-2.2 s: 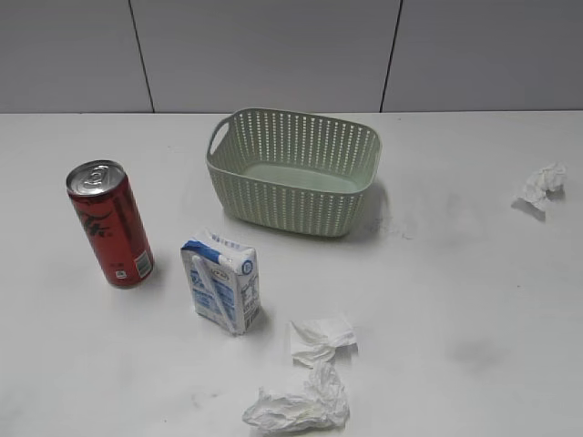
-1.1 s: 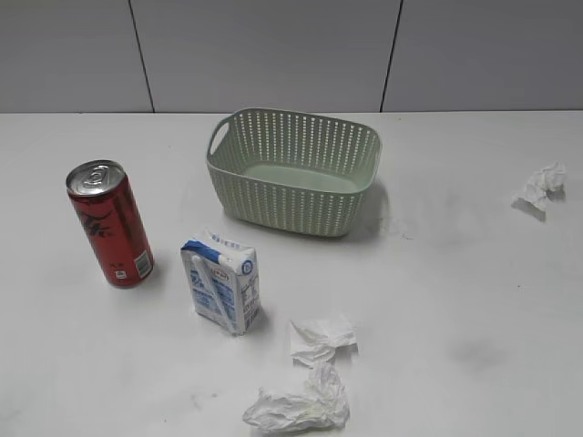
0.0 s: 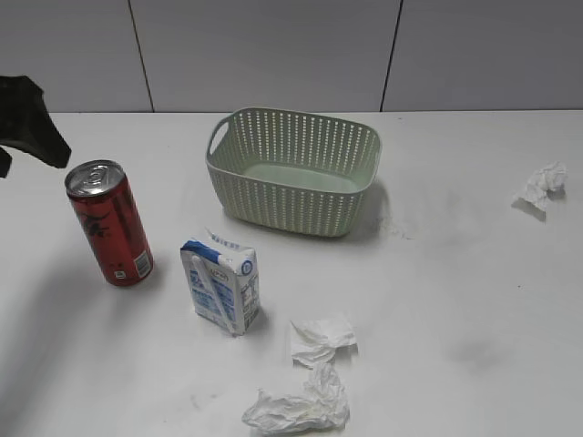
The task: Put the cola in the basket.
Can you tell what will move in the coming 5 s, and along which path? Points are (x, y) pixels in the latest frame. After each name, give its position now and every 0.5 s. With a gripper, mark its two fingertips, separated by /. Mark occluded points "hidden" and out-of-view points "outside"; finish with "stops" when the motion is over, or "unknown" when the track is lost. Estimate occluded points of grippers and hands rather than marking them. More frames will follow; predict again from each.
robot's left gripper: (12, 168)/(63, 160) (81, 175)/(93, 173) (69, 163)/(69, 163) (21, 122)/(56, 122) outside outside outside outside outside outside outside/(10, 97)

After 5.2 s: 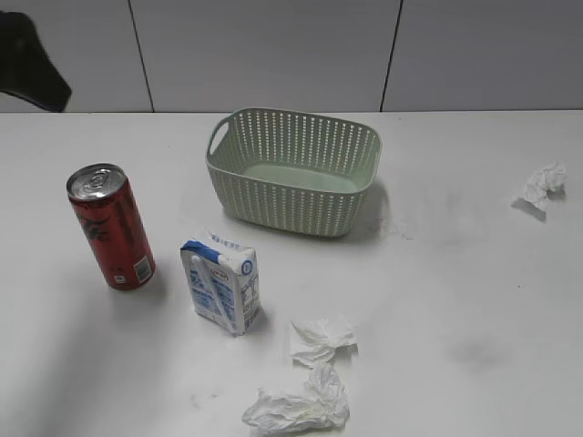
red cola can: (112, 227) (112, 227) (112, 227) (111, 227) (100, 218) (106, 78) (221, 104) (275, 157) (284, 157) stops
robot's left gripper: (2, 96)/(63, 104) (56, 153)/(115, 165) (69, 180)/(125, 195) (79, 202)/(130, 215) (80, 206)/(124, 217) (76, 49)/(123, 61) (202, 16)/(246, 30) (261, 133)/(295, 148) (268, 132)/(310, 147) (227, 37)/(275, 47) outside

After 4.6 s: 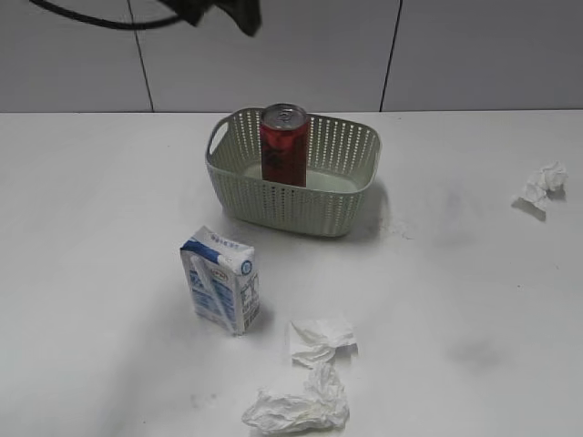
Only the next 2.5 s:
robot's left gripper: (201, 22)/(251, 32) outside outside outside outside outside

